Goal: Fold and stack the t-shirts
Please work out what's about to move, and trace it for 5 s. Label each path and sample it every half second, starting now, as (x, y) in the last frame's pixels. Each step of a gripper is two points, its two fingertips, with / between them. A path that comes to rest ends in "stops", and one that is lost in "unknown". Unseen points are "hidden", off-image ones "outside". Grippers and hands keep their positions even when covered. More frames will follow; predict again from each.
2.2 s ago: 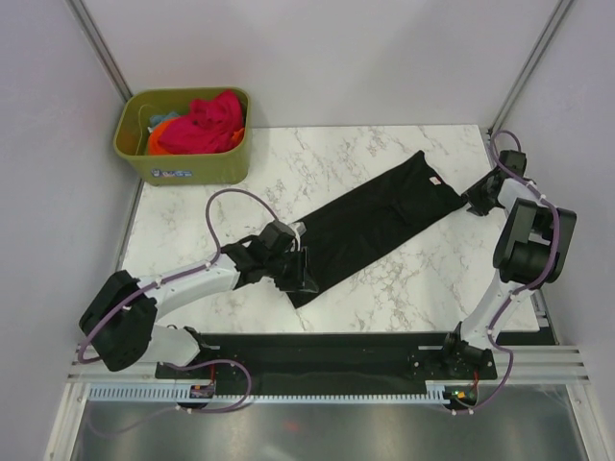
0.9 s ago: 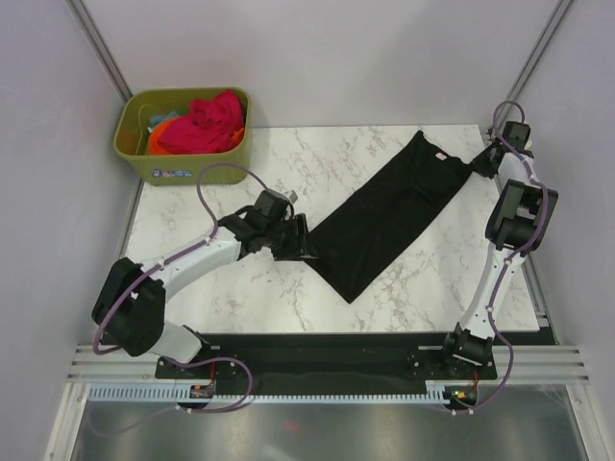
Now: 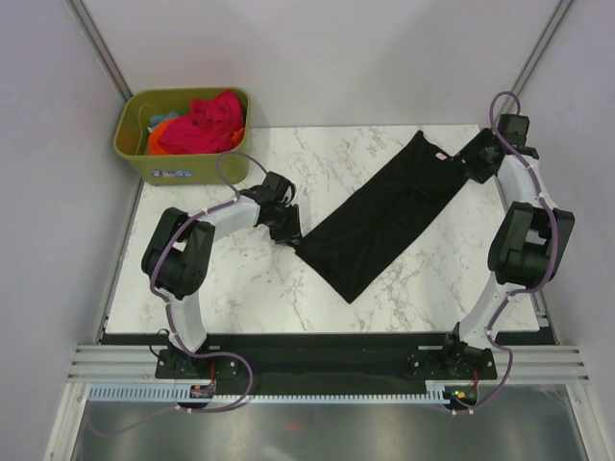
black t-shirt: (385, 217) (372, 230) (360, 250) (360, 250) (367, 238) (373, 229) (373, 235) (369, 245) stops
robot's left gripper: (298, 246)/(303, 245) (292, 275)/(292, 275) (279, 307)/(289, 305) (278, 286)/(292, 283) (284, 267)/(299, 266) (295, 276)/(311, 275) (316, 288)/(316, 288) (309, 320)/(320, 320) (309, 321)/(321, 321) (314, 321)/(318, 321) (318, 321)/(318, 321)
robot's right gripper: (454, 160)/(466, 173) (433, 201)/(445, 211) (437, 191)/(442, 195) (432, 178)/(435, 181) (434, 163)/(434, 163) (434, 157)/(441, 167) (414, 212)/(427, 224) (399, 301)/(410, 309) (395, 322)/(405, 329) (398, 329)/(408, 338) (397, 334)/(405, 341)

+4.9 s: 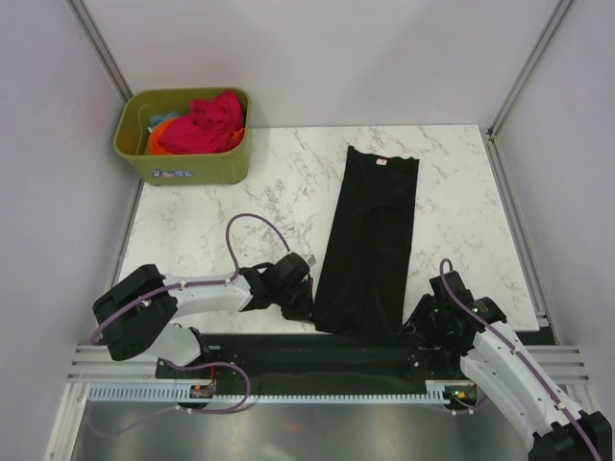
black t-shirt: (369, 246) (369, 246) (370, 244) (372, 232) (373, 218) (374, 213) (374, 211) stops
robot's left gripper: (317, 321)/(317, 321) (320, 321)/(320, 321) (322, 319)/(322, 319) (337, 280)/(337, 280) (345, 232)/(345, 232) (349, 212)/(349, 212) (347, 204)/(347, 204) (329, 201)/(341, 197) (317, 236)/(326, 235) (322, 243)/(332, 242) (327, 250)/(337, 248)
robot's right gripper: (397, 334)/(406, 341) (393, 334)/(400, 339) (392, 330)/(392, 330) (394, 289)/(394, 289) (391, 250)/(391, 250) (407, 226)/(407, 226) (404, 217)/(404, 217) (406, 206)/(414, 211) (400, 219)/(403, 222) (403, 222)/(410, 227) (406, 243)/(417, 249)

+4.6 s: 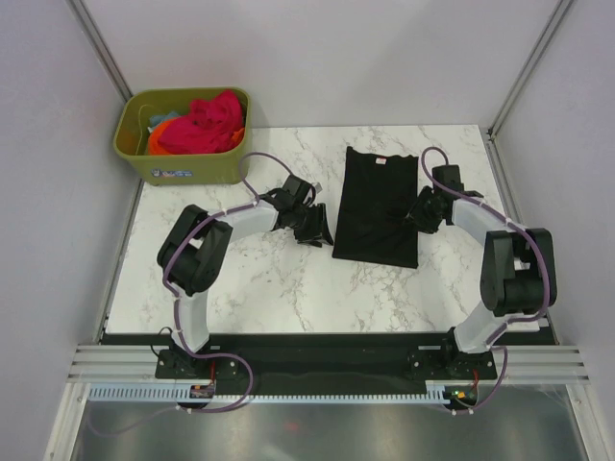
black t-shirt: (378, 209) (378, 209) (379, 213) (383, 220) (383, 220) (382, 223) (379, 227) (377, 220) (375, 204) (375, 189) (375, 187)
robot's left gripper: (322, 245)/(332, 244) (329, 250)/(338, 248) (329, 262)/(329, 262) (331, 265)/(341, 263) (340, 272)/(349, 268) (342, 272)/(342, 272) (343, 274)/(343, 274) (347, 223)/(347, 223) (350, 167)/(350, 167) (347, 160)/(356, 154) (325, 174)/(335, 171)
robot's right gripper: (405, 222)/(414, 227) (407, 254)/(418, 261) (416, 269)/(416, 269) (414, 275)/(424, 282) (419, 277)/(426, 283) (427, 279)/(427, 279) (435, 261)/(435, 261) (420, 223)/(420, 223) (407, 180)/(407, 180) (413, 168)/(415, 170) (410, 180)/(421, 187)

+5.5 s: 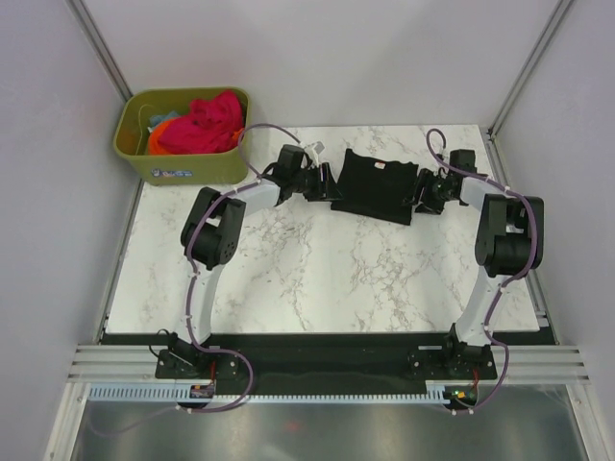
black t-shirt: (375, 187) (375, 187) (367, 208) (346, 255) (350, 263) (351, 265) (351, 265) (351, 265) (352, 263) (352, 246) (352, 226)
robot's left gripper: (334, 198)/(343, 197) (332, 200)/(341, 200) (325, 212)/(325, 212) (293, 272)/(293, 272) (291, 255)/(302, 253) (303, 243)/(314, 245) (306, 243)/(317, 246) (309, 242)/(319, 245) (315, 244)/(315, 244) (322, 221)/(322, 221) (332, 183)/(332, 183)
robot's right gripper: (404, 204)/(416, 210) (405, 207)/(410, 209) (394, 233)/(394, 233) (385, 278)/(385, 278) (389, 274)/(397, 278) (389, 254)/(398, 256) (386, 252)/(394, 253) (387, 252)/(392, 252) (389, 250)/(389, 250) (392, 233)/(392, 233) (395, 210)/(395, 210)

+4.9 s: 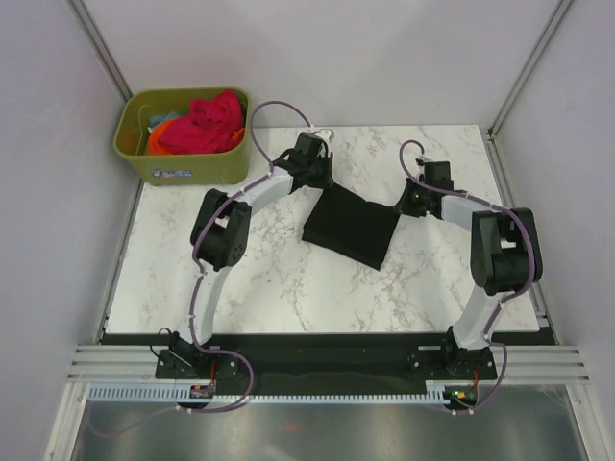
black t-shirt: (352, 227) (352, 219) (352, 219) (351, 220) (350, 220) (349, 220) (347, 222) (348, 222) (352, 217) (377, 203) (404, 180)
robot's left gripper: (333, 183)/(333, 183) (319, 170)/(328, 170) (328, 212)/(336, 213) (322, 230)/(330, 230) (322, 220)/(331, 221) (311, 234)/(320, 234) (305, 221)/(315, 221) (307, 242)/(317, 243) (304, 243)/(314, 245) stops
robot's right gripper: (394, 209)/(394, 209) (395, 200)/(402, 203) (392, 201)/(396, 203) (388, 216)/(390, 217) (358, 217)/(361, 217) (357, 246)/(359, 247) (375, 231)/(383, 233) (386, 229)/(395, 232) (393, 221)/(393, 221) (414, 197)/(414, 197) (440, 174)/(440, 174)

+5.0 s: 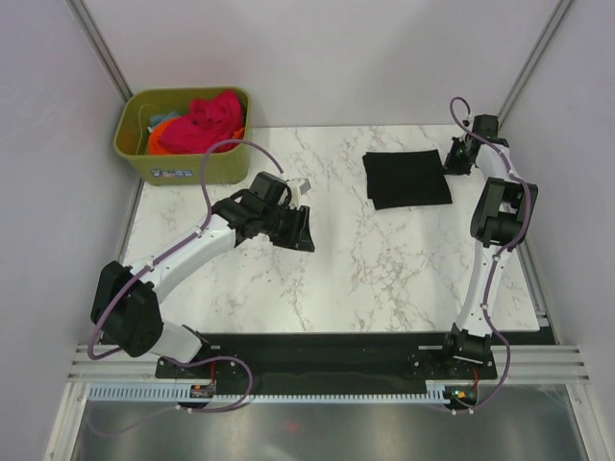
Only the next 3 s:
black t-shirt: (406, 179) (426, 167) (436, 162) stops
robot's left gripper: (303, 247)/(313, 249) (306, 252)/(315, 254) (305, 252)/(315, 254) (301, 240)/(315, 244) (272, 218)/(299, 225) (262, 226)/(289, 234) (262, 231)/(288, 239)
robot's right gripper: (442, 173)/(442, 173) (462, 162)/(462, 162) (473, 152)/(474, 152) (467, 144)/(493, 154) (407, 199)/(435, 207) (404, 222)/(430, 224) (400, 220)/(423, 223)

